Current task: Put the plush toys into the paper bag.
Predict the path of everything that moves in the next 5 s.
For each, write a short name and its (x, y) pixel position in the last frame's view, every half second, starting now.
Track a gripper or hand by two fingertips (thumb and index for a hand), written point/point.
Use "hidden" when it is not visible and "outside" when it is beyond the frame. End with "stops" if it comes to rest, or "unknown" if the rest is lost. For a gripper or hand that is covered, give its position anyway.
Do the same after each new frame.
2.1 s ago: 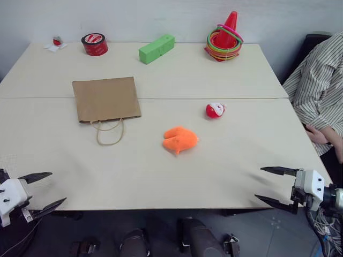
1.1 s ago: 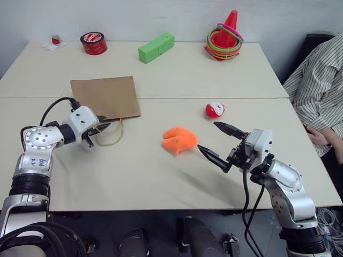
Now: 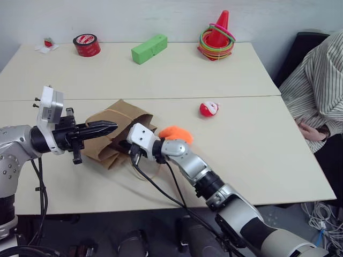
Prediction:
brown paper bag: (117, 133) (107, 137) (109, 139) (114, 139) (114, 140) (116, 140) (118, 141) (108, 150) (108, 156) (108, 158) (105, 159)
orange plush toy: (175, 139) (173, 139) (173, 139) (180, 140) (173, 141) (164, 141) (155, 142) (139, 147) (135, 153) (130, 156) (121, 158)
red and white plush toy: (209, 109) (206, 109) (206, 109) (215, 111) (213, 110) (211, 109) (209, 109) (210, 109) (210, 109) (209, 109) (206, 108)
left gripper: (117, 124)/(118, 126) (92, 93)/(93, 95) (98, 96)/(99, 99) (105, 108)/(106, 110) (109, 107)/(110, 109) (115, 106)/(115, 108) (120, 105)/(121, 108) (128, 114)/(129, 116) (134, 119)/(135, 121) (130, 123)/(131, 125) (113, 126)/(114, 128)
right gripper: (119, 142)/(119, 144) (121, 142)/(119, 147) (126, 145)/(123, 153) (206, 137)/(195, 161) (207, 144)/(198, 162) (184, 140)/(179, 154) (162, 136)/(160, 146) (142, 141)/(140, 150) (135, 147)/(134, 157) (148, 141)/(145, 153) (190, 121)/(181, 137)
hand on the left: (300, 123)/(297, 126) (297, 123)/(292, 117) (296, 124)/(290, 118) (310, 128)/(305, 131) (306, 128)/(302, 128) (303, 128)/(299, 124) (301, 128)/(295, 120) (302, 128)/(297, 121) (301, 128)/(296, 121) (301, 127)/(295, 120) (299, 126)/(293, 119)

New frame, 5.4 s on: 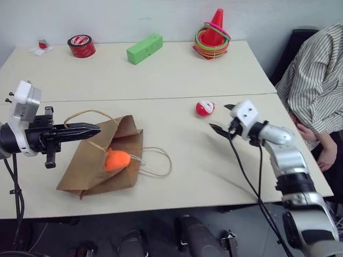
brown paper bag: (103, 160) (92, 159) (89, 158) (78, 156) (80, 163) (108, 166) (100, 173) (100, 174) (100, 175) (110, 167) (138, 145)
orange plush toy: (113, 161) (101, 161) (100, 161) (92, 156) (93, 160) (121, 163) (113, 169) (112, 173) (110, 176) (118, 171) (140, 156)
red and white plush toy: (205, 108) (202, 108) (136, 147) (105, 141) (107, 142) (128, 146) (121, 155) (120, 157) (119, 159) (128, 152) (152, 135)
left gripper: (100, 128)/(101, 130) (90, 132)/(91, 134) (87, 129)/(88, 131) (95, 133)/(96, 135) (100, 136)/(101, 138) (131, 140)/(132, 142) (121, 142)/(122, 145) (116, 144)/(116, 146) (113, 145)/(114, 148) (112, 138)/(113, 141) (112, 119)/(114, 121)
right gripper: (224, 106)/(209, 124) (201, 104)/(196, 111) (138, 142)/(139, 151) (105, 137)/(103, 146) (107, 138)/(106, 147) (125, 140)/(124, 149) (121, 149)/(117, 158) (139, 139)/(138, 157) (152, 146)/(150, 162) (159, 146)/(157, 155) (182, 116)/(181, 119)
hand on the left: (297, 125)/(292, 117) (294, 122)/(289, 118) (294, 121)/(289, 118) (293, 123)/(290, 120) (290, 122)/(287, 119) (295, 124)/(292, 121) (293, 123)/(289, 120) (295, 124)/(291, 122) (294, 124)/(291, 122) (294, 124)/(291, 121) (297, 125)/(293, 122)
hand on the right: (317, 163)/(320, 171) (314, 160)/(317, 168) (314, 159)/(317, 167) (313, 160)/(317, 169) (311, 158)/(314, 167) (315, 161)/(318, 170) (313, 160)/(316, 169) (315, 162)/(318, 170) (314, 161)/(318, 170) (314, 161)/(318, 170) (317, 162)/(320, 171)

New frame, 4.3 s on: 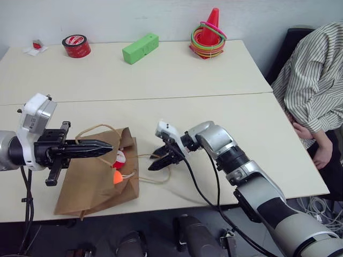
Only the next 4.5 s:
brown paper bag: (99, 176) (127, 154) (148, 135) (155, 127) (154, 128) (155, 124) (164, 130) (170, 136) (173, 145) (174, 154)
orange plush toy: (109, 177) (131, 162) (150, 147) (159, 138) (158, 139) (151, 130) (159, 136) (164, 142) (166, 152) (168, 160)
red and white plush toy: (118, 160) (142, 142) (162, 126) (168, 119) (167, 120) (163, 117) (175, 126) (183, 135) (187, 145) (187, 151)
left gripper: (112, 146)/(113, 149) (112, 126)/(113, 129) (116, 107)/(119, 111) (107, 104)/(115, 117) (102, 142)/(114, 165) (137, 130)/(158, 150) (145, 136)/(155, 145) (147, 139)/(150, 141) (145, 143)/(148, 145) (146, 152)/(150, 154)
right gripper: (150, 157)/(148, 169) (173, 128)/(171, 133) (192, 103)/(191, 105) (216, 98)/(214, 105) (206, 153)/(205, 164) (152, 153)/(151, 155) (188, 159)/(187, 161) (223, 162)/(222, 163) (242, 160)/(241, 162) (240, 160)/(239, 162)
hand on the left: (293, 124)/(290, 121) (296, 125)/(292, 122) (298, 125)/(294, 122) (299, 125)/(295, 122) (298, 125)/(294, 122) (302, 129)/(297, 124) (309, 133)/(305, 131) (311, 135)/(307, 132) (308, 133)/(304, 128) (308, 133)/(304, 128)
hand on the right: (313, 161)/(317, 169) (316, 162)/(319, 171) (318, 163)/(322, 172) (319, 163)/(323, 172) (318, 163)/(322, 171) (322, 167)/(325, 176) (327, 172)/(331, 181) (329, 173)/(332, 182) (327, 170)/(330, 179) (327, 170)/(330, 179)

